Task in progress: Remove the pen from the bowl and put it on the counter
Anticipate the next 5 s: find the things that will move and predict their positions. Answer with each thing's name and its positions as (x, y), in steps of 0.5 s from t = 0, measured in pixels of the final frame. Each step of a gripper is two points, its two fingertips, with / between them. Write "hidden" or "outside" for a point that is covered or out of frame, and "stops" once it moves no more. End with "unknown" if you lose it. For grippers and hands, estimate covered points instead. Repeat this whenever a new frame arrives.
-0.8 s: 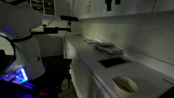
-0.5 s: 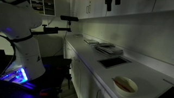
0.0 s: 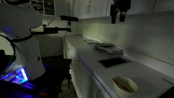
red pen: (122, 85) (122, 85) (122, 85) (122, 85) (122, 85) (122, 85) (122, 85) (123, 83) (125, 76) (128, 70) (123, 63)
gripper: (122, 22)/(114, 23) (124, 60)/(117, 54) (120, 72)/(116, 64) (118, 78)/(116, 72) (118, 82)/(116, 76) (118, 83)/(117, 79) (118, 84)/(117, 81) (118, 84)/(117, 82) (120, 83)/(119, 82) (124, 73)/(123, 71) (120, 60)/(119, 59)

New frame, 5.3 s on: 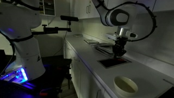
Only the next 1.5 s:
red pen: (118, 59) (114, 64) (110, 68) (107, 71)
gripper: (116, 60)/(115, 59) (109, 63)/(107, 63) (111, 64)/(106, 61) unknown

